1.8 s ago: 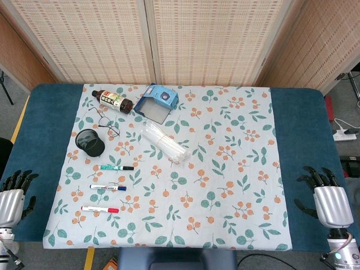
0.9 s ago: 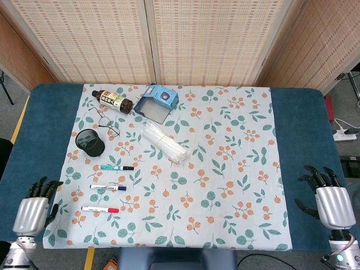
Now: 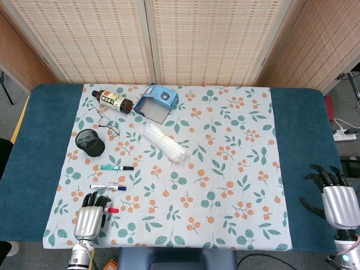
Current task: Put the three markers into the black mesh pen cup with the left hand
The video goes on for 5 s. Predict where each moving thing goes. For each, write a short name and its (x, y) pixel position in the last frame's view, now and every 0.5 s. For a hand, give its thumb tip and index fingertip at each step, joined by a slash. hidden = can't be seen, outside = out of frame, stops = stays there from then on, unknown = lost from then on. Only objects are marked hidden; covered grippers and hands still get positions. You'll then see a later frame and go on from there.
red-capped white marker: (100, 209) (100, 209) (99, 209) (93, 206) (77, 174) (85, 144) (89, 137) (91, 138) (91, 140) stops
left robot hand: (105, 214)/(110, 200) (106, 214)/(110, 206) (106, 213)/(109, 210) (100, 210)/(103, 207) (82, 182)/(87, 175) (85, 147)/(91, 138) (89, 140)/(94, 130) (92, 139)/(97, 130) (93, 142)/(98, 129) (97, 169)/(103, 150) (109, 201)/(114, 187)

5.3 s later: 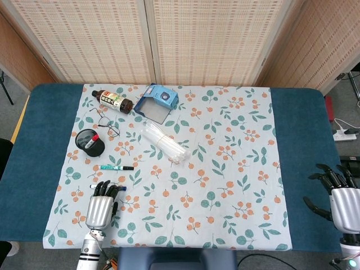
blue-capped white marker: (108, 187) (108, 187) (108, 187) (108, 189) (106, 189) (102, 180) (100, 155) (96, 135) (87, 131) (88, 134) (88, 142)
left robot hand: (116, 202)/(121, 188) (120, 197)/(125, 184) (121, 195)/(125, 184) (121, 192)/(124, 184) (118, 191)/(121, 185) (114, 183)/(117, 176) (104, 159)/(110, 152) (93, 137)/(100, 129) (85, 129)/(90, 123) (86, 131)/(91, 124) (90, 136)/(98, 125)
right robot hand: (304, 197)/(309, 178) (305, 197)/(310, 177) (306, 196)/(310, 177) (307, 196)/(312, 176) (308, 196)/(312, 176) (310, 195)/(315, 176) stops

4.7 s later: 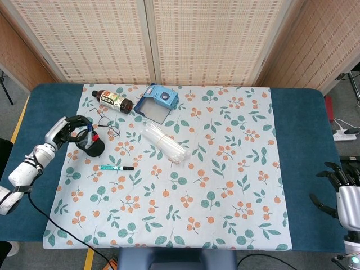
blue-capped white marker: (89, 136) (88, 145) (86, 142) stops
black-capped green marker: (117, 168) (117, 168) (117, 168) (117, 168) (117, 168) (117, 168) (115, 168) (113, 168) (103, 161) (85, 142) (84, 133)
left robot hand: (87, 133)/(92, 127) (92, 138)/(101, 123) (93, 148)/(103, 126) (108, 170)/(116, 153) (121, 186)/(127, 173) (125, 177)/(130, 167) (126, 173)/(129, 165) (122, 171)/(124, 165) (109, 166)/(114, 161) (87, 142)/(92, 137) (83, 131)/(88, 126)

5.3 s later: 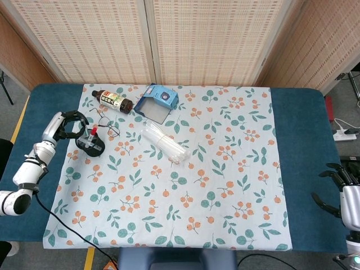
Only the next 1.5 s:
black-capped green marker: (85, 129) (91, 136) (93, 143) (93, 143)
left robot hand: (84, 127)/(88, 123) (89, 134)/(92, 129) (89, 136)/(93, 115) (76, 149)/(83, 126)

